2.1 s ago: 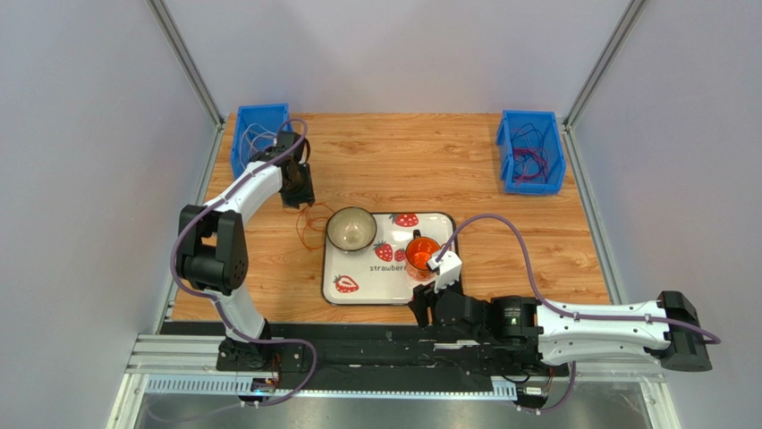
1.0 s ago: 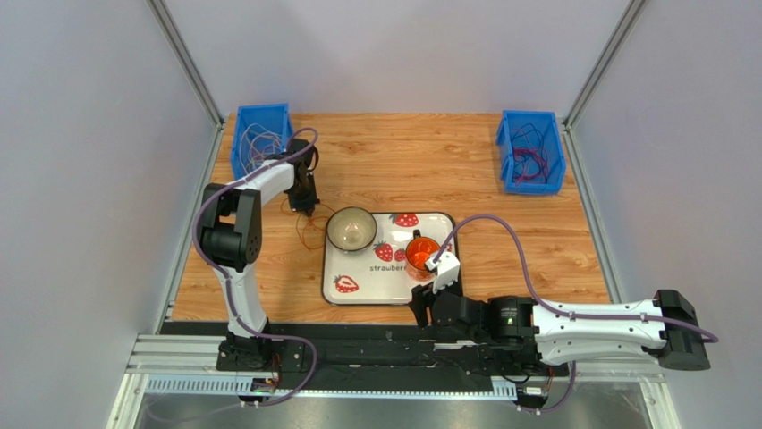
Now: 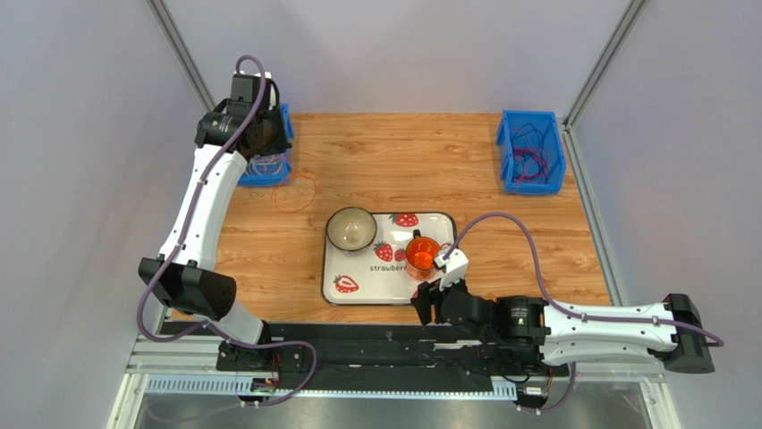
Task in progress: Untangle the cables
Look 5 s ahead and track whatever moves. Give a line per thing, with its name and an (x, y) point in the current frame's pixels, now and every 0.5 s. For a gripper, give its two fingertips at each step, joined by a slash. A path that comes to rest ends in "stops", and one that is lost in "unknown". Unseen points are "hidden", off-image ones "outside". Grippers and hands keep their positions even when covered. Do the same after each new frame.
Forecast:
thin orange cable: (292, 188) (281, 172) (266, 152) (263, 146) (265, 142) (265, 144) stops
robot's left gripper: (284, 147)/(284, 147) (267, 144)/(267, 144) (244, 113)/(244, 113) (242, 106)/(242, 106) (251, 105)/(251, 105) (257, 107)/(257, 107) (258, 110)/(261, 107) (268, 135)/(272, 132) (286, 127)/(295, 124) (286, 124)/(294, 122) (285, 130)/(292, 128)
robot's right gripper: (412, 301)/(433, 290) (417, 303)/(437, 293) (422, 307)/(442, 297) stops

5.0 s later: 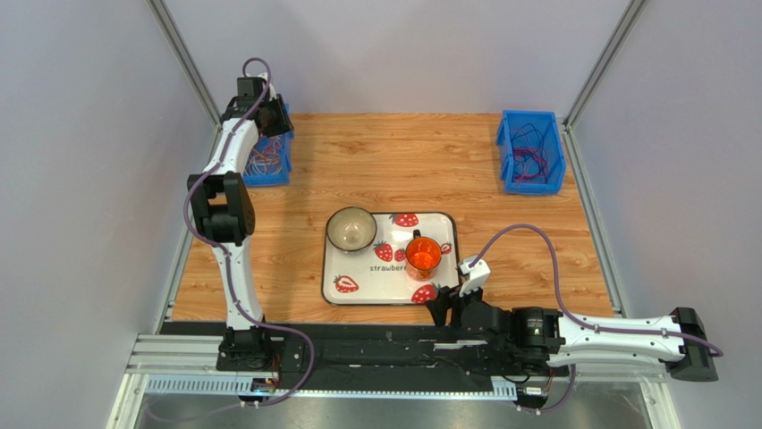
robot's left gripper: (285, 131)/(293, 128) (276, 140)/(283, 138) (262, 138)/(272, 134) (248, 140)/(261, 134) (253, 199)/(265, 194) (246, 211)/(259, 208) (261, 202)/(270, 202) (260, 201)/(290, 204) stops
robot's right gripper: (427, 304)/(447, 295) (427, 304)/(447, 295) (427, 304)/(447, 295) (423, 292)/(444, 284) (434, 268)/(458, 259) (430, 267)/(454, 257) (431, 263)/(459, 253) (462, 235)/(494, 232) (502, 212)/(535, 218) (515, 226)/(545, 235) (492, 220)/(524, 222)

